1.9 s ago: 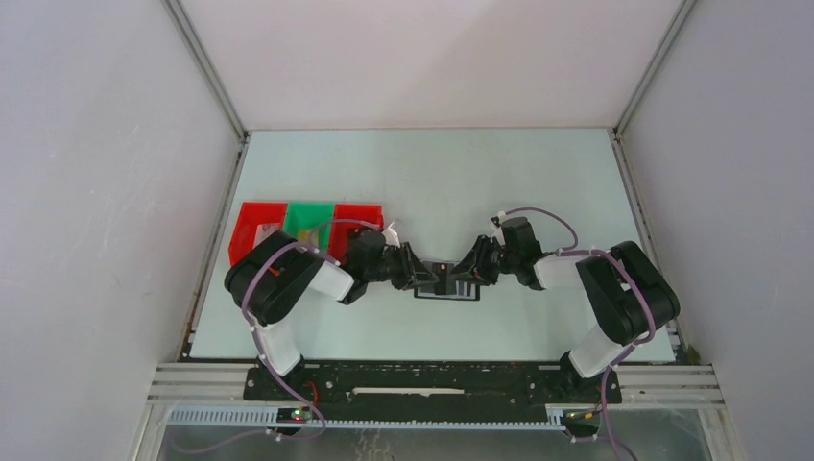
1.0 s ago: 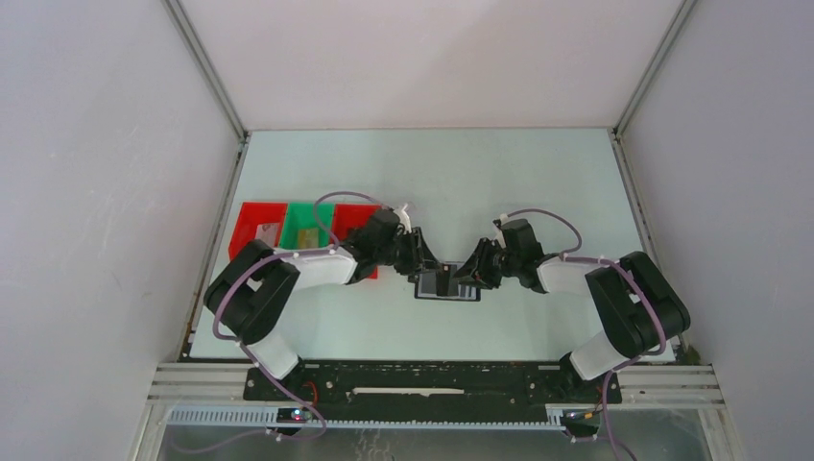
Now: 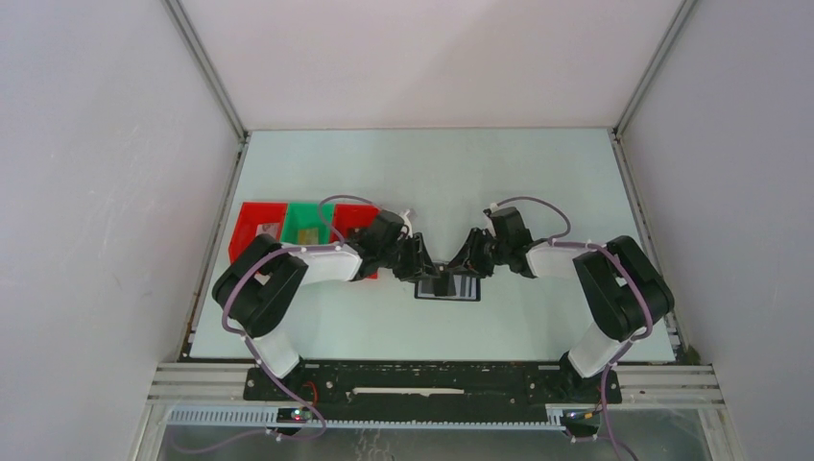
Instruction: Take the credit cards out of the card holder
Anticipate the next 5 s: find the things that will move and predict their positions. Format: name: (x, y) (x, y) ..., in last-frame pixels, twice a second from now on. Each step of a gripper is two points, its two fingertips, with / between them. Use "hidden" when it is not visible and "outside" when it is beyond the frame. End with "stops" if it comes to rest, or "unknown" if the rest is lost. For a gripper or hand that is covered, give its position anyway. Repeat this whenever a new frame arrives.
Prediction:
black credit card: (440, 279) (439, 279) (436, 279) (402, 251) (363, 241) (363, 243) (364, 243) (364, 243) hidden hidden hidden
robot's left gripper: (430, 277)/(439, 274) (430, 276)/(438, 274) (432, 275)/(432, 275) (396, 241)/(396, 241) (351, 235)/(351, 235) (354, 237)/(359, 236) (354, 216)/(363, 215) (422, 259)/(430, 259) (422, 273)/(431, 272) (430, 272)/(438, 271) (432, 272)/(440, 271)
robot's right gripper: (448, 268)/(454, 271) (443, 270)/(449, 273) (445, 269)/(452, 273) (486, 241)/(495, 247) (488, 254)/(498, 260) (489, 258)/(499, 264) (486, 260)/(496, 266) (464, 276)/(473, 281) (460, 274)/(469, 280) (461, 271)/(470, 276) (458, 277)/(468, 282)

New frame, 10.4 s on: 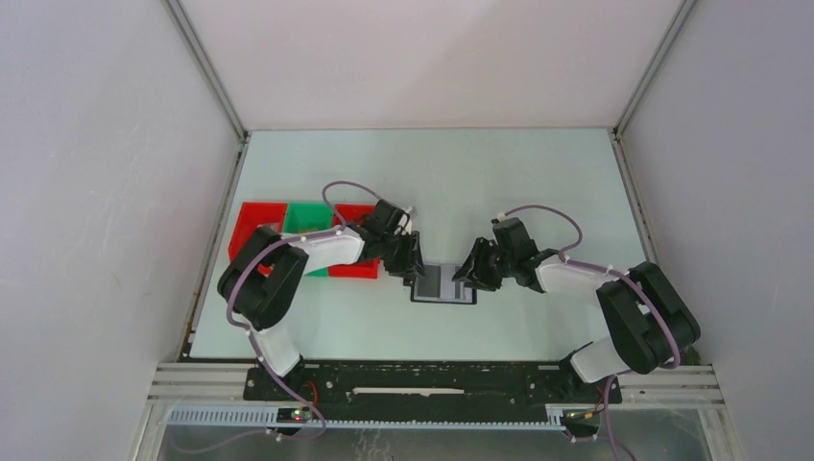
silver-white credit card: hidden hidden (432, 283) (432, 283) (433, 283) (437, 283) (439, 283) (458, 277) (451, 266) (442, 255) (437, 248)
robot's left gripper: (418, 277)/(427, 277) (419, 277)/(427, 276) (416, 263)/(426, 262) (401, 245)/(411, 243) (426, 264)/(435, 263) (428, 271)/(436, 270) (430, 271)/(437, 269) (423, 273)/(431, 272) (418, 242)/(430, 241) (429, 250)/(439, 248) (437, 246)/(439, 246)
robot's right gripper: (454, 278)/(464, 284) (447, 274)/(457, 278) (426, 270)/(436, 274) (432, 261)/(441, 265) (446, 272)/(455, 277) (442, 275)/(451, 280) (445, 282)/(445, 282) (464, 276)/(464, 276) (467, 260)/(467, 260) (455, 247)/(455, 247) (444, 249)/(444, 249)

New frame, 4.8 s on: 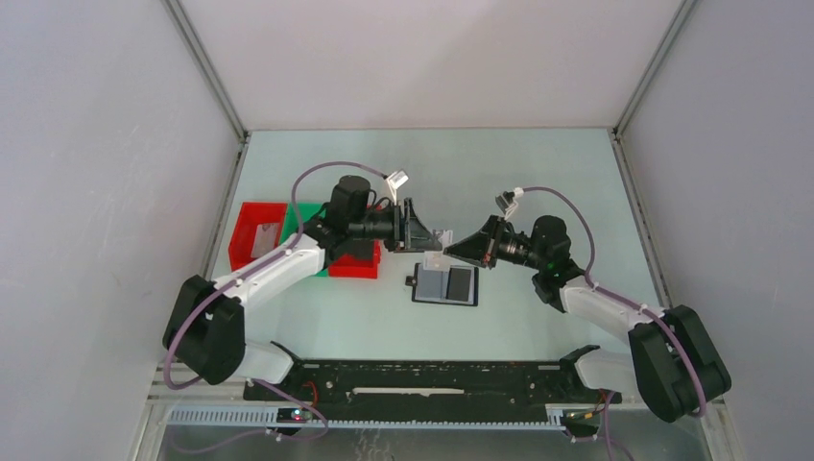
silver-white credit card: (438, 250) (422, 243) (359, 228) (281, 217) (261, 223) (261, 231) (266, 238) stops
robot's left gripper: (433, 248)/(441, 246) (439, 244)/(439, 244) (365, 217)/(365, 217) (284, 216)/(284, 216) (260, 219)/(260, 219) (265, 227)/(265, 227) (268, 237)/(268, 237) (262, 238)/(264, 238) (264, 179)/(273, 179) (372, 237)/(382, 236) (432, 257)/(439, 256)
robot's right gripper: (446, 250)/(446, 250) (445, 248)/(445, 248) (472, 242)/(478, 249) (477, 254)/(485, 262) (474, 259)/(481, 267) (470, 256)/(477, 265) (470, 256)/(476, 264) (470, 256)/(477, 265) (464, 265)/(474, 272) (465, 280)/(473, 285) (459, 278)/(467, 283)

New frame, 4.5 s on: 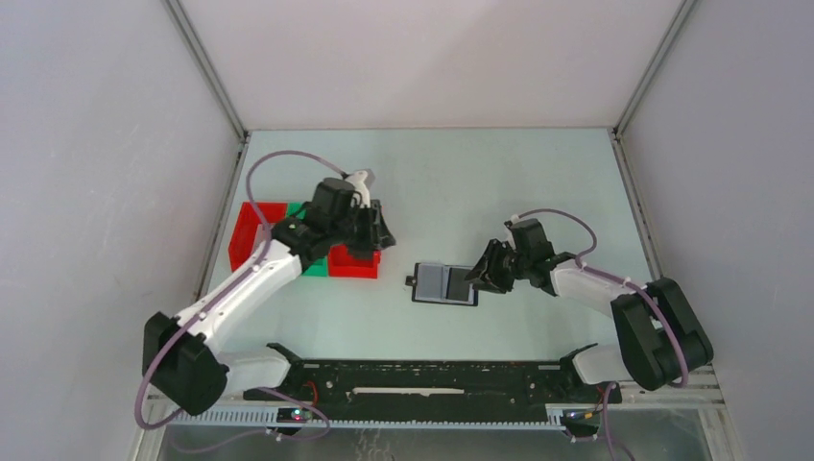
robot's left gripper: (384, 240)/(393, 240) (434, 259)/(441, 257) (442, 271)/(449, 268) (441, 276)/(448, 274) (442, 279)/(449, 276) (442, 281)/(449, 279) (441, 281)/(448, 280) (443, 285)/(449, 284) (454, 287)/(458, 286) stops

